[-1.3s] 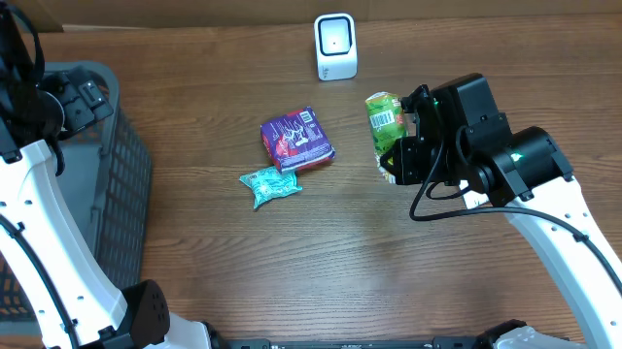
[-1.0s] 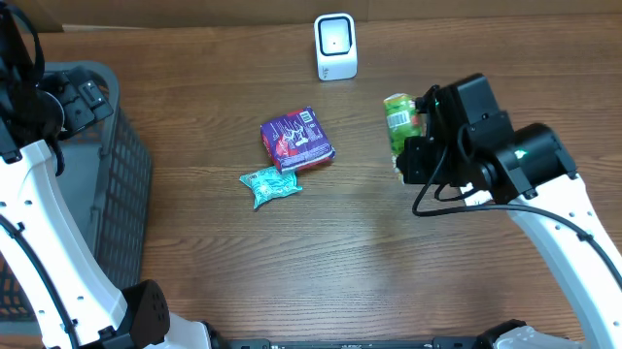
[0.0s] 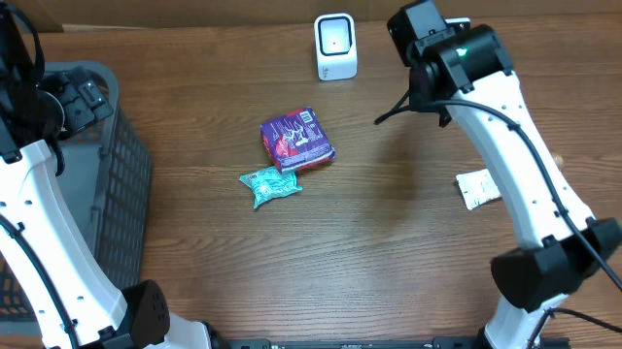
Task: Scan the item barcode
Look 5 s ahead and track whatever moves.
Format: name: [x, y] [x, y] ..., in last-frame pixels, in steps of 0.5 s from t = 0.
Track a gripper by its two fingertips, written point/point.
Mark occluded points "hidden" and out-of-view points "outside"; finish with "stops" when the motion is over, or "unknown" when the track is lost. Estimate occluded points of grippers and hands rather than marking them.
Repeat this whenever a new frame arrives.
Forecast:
green snack pouch: hidden hidden hidden [439, 4] [403, 5] [366, 6] [364, 8] [352, 18] [333, 19] hidden hidden
robot's right gripper: [450, 93]/[454, 93] [450, 84]/[453, 84] [453, 60]/[456, 60] outside outside [381, 8]/[382, 5] [377, 10]/[378, 8] [370, 24]/[371, 21] [339, 45]/[343, 44] [486, 94]/[488, 97] [492, 147]/[493, 150]

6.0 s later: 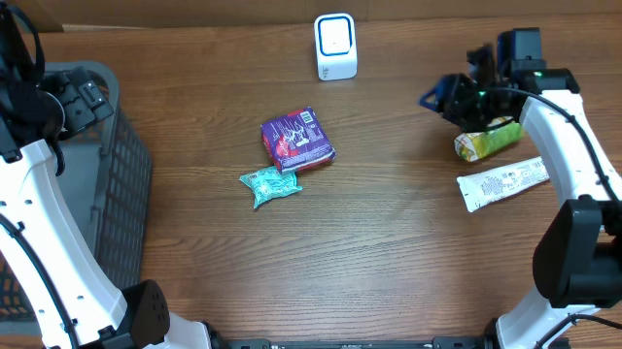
purple package: [297, 140] [297, 140] [297, 140] [296, 140] [308, 154] [321, 167] [322, 167] [325, 162] [335, 152] stops
robot's right gripper: [420, 101]/[440, 113] [363, 101]/[390, 113] [319, 131]/[347, 143] [305, 147]/[323, 154] [322, 154]/[328, 155] [360, 151]/[383, 144] [283, 173]/[294, 171] [313, 199]/[313, 199] [359, 172]/[366, 173] [347, 147]/[381, 154] [337, 157]/[359, 163]

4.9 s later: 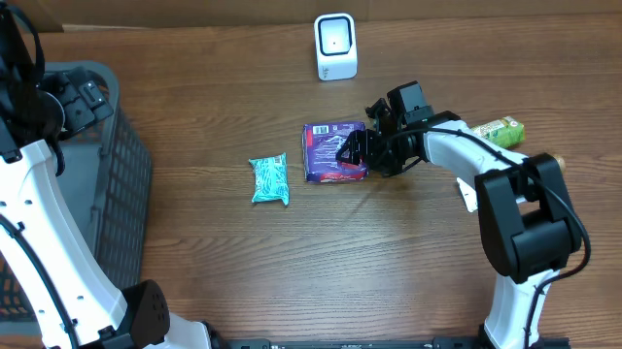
purple package: [335, 152] [337, 155] [366, 94] [377, 43] [367, 26] [358, 10] [353, 9] [341, 13] [340, 28] [397, 60] [483, 132]
robot's right gripper: [338, 158]/[363, 164] [345, 160]/[350, 162] [384, 108]/[391, 109] outside outside [365, 12]/[366, 11] [361, 12]/[361, 10] [352, 16]/[352, 14] [317, 52]/[318, 50] [438, 81]/[441, 81] [500, 149]/[501, 150]

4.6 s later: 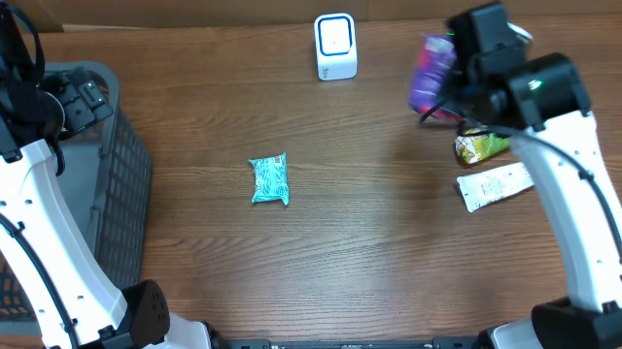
purple package: [440, 78] [494, 145] [505, 211] stops
small teal packet: [269, 179] [269, 179] [269, 179] [269, 179] [269, 179] [267, 179] [319, 170] [346, 162] [357, 157] [356, 160] [362, 134]
robot's right gripper: [469, 99]/[471, 100] [506, 153]/[511, 159] [456, 111]/[497, 135] [321, 150]/[362, 154] [259, 183]/[293, 182] [240, 194]/[265, 189] [295, 189]/[322, 187] [339, 154]/[371, 164] [358, 161]/[382, 178] [367, 164]/[368, 164] [374, 142]/[375, 142]

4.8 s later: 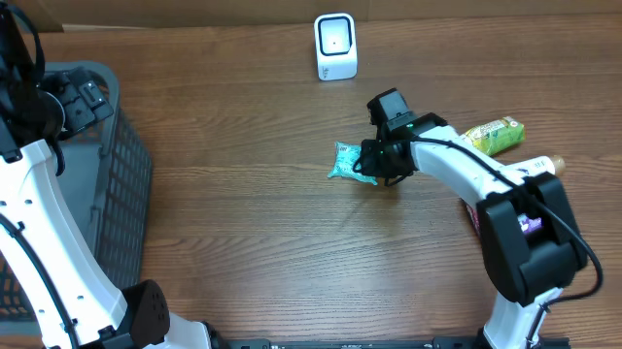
small teal packet: [355, 163] [372, 90] [389, 17] [364, 17] [352, 20] [337, 25] [290, 65] [281, 128] [374, 136] [457, 143] [488, 149]
robot's right gripper: [372, 167]/[373, 167] [401, 61]/[401, 61] outside [368, 12]/[368, 12] [353, 28]/[353, 27] [348, 12]/[348, 12] [298, 50]/[298, 50] [296, 141]/[296, 141] [362, 157]/[362, 157] [494, 142]/[494, 142] [502, 145]/[528, 156]

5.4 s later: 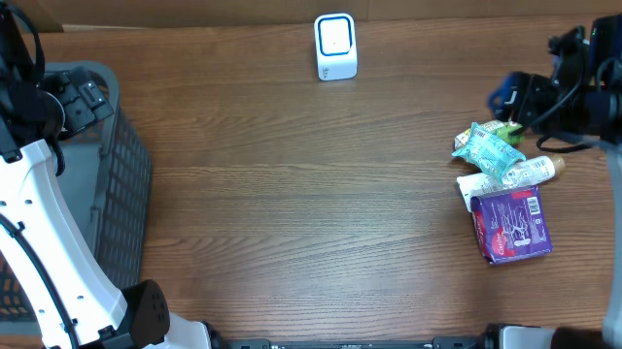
robot's left gripper: [28, 141]/[90, 103] [28, 141]/[90, 103] [28, 141]/[90, 103] [28, 140]/[90, 103] [28, 140]/[90, 103] [28, 140]/[90, 104] [28, 140]/[90, 103] [28, 140]/[90, 104] [28, 140]/[90, 103] [38, 120]/[102, 85] [121, 93]/[191, 101]
robot's right gripper: [485, 99]/[532, 112] [486, 131]/[547, 139] [504, 105]/[571, 109] [497, 159]/[559, 156] [475, 186]/[529, 182] [467, 195]/[519, 191] stops

